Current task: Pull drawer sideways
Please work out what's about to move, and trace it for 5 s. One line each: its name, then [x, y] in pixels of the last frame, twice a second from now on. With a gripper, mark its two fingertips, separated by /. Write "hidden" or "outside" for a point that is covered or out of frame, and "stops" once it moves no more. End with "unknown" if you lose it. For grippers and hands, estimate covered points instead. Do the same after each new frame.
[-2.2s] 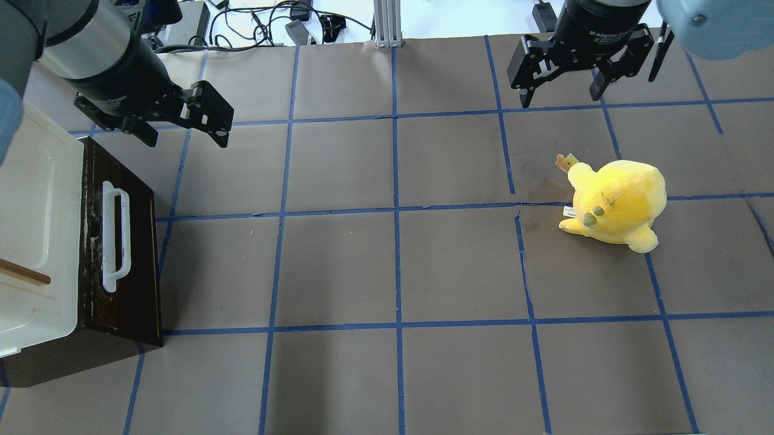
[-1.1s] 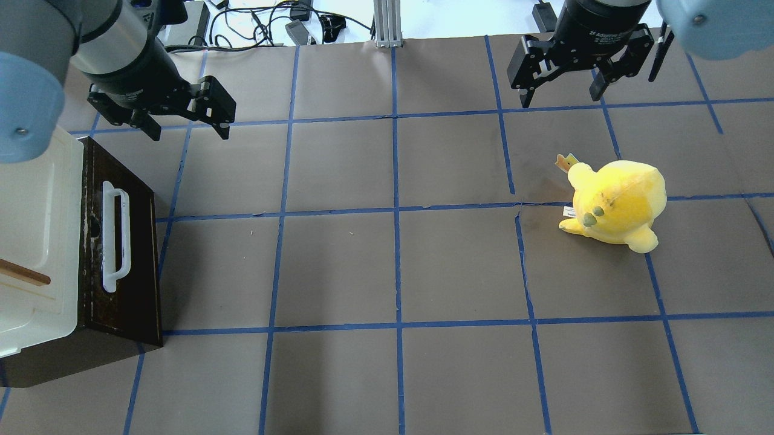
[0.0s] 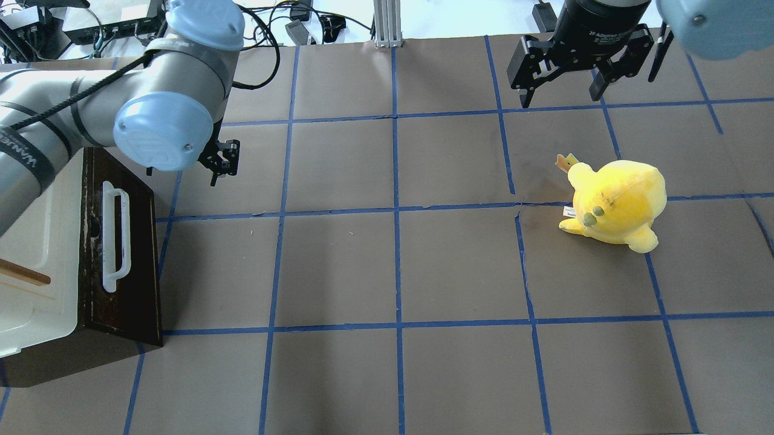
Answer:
robot's left gripper: [147, 186]/[203, 194] [141, 220]/[193, 222] [105, 212]/[153, 225] [104, 207]/[147, 225] [103, 210]/[144, 228] [105, 214]/[141, 230] [108, 218]/[137, 231] [107, 220]/[134, 232] [108, 220]/[132, 231] [107, 218]/[129, 229] [104, 214]/[124, 224]

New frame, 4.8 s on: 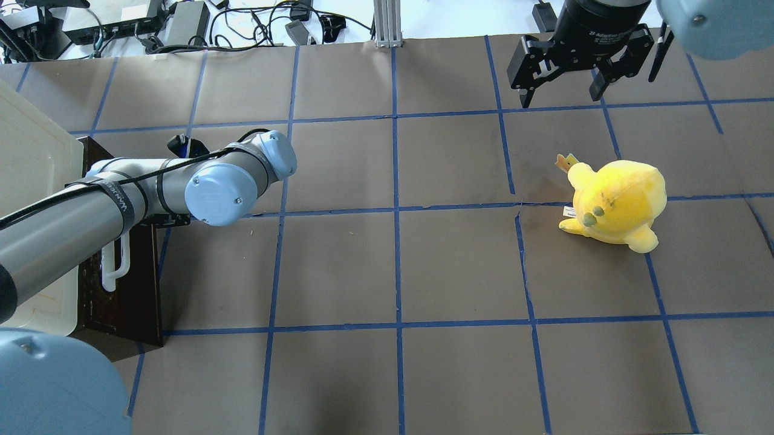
dark wooden drawer with white handle: [106, 239] [106, 239] [106, 239] [106, 239] [106, 239] [106, 239] [107, 239] [110, 238] [114, 238] [121, 236] [128, 235]
robot's left gripper: [104, 214]/[124, 223] [107, 217]/[126, 226] [110, 220]/[128, 228] [112, 222]/[126, 228] [113, 222]/[124, 227] [114, 221]/[124, 225] [116, 221]/[125, 225] [122, 220]/[131, 224] [134, 218]/[143, 222] [151, 211]/[160, 215] [159, 209]/[168, 213]

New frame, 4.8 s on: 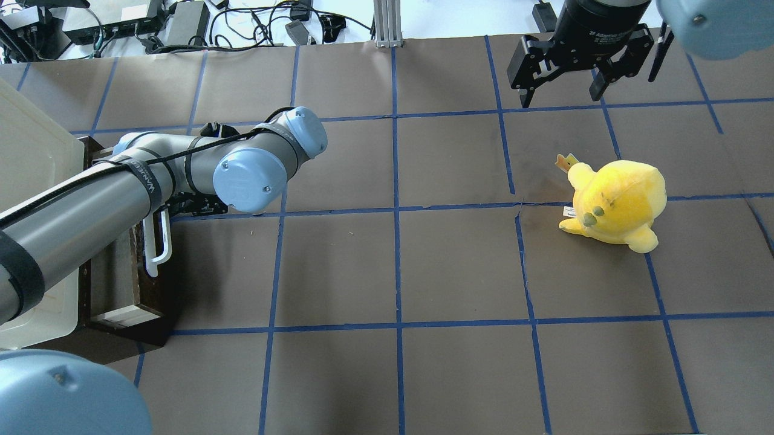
robot's left gripper: [155, 210]/[165, 213] [167, 207]/[176, 211] [175, 209]/[184, 213] [175, 207]/[186, 212] [169, 198]/[197, 211] [213, 173]/[253, 191] [259, 145]/[306, 157] [251, 120]/[302, 123] [172, 116]/[228, 111] [155, 137]/[212, 127] [150, 138]/[211, 126]

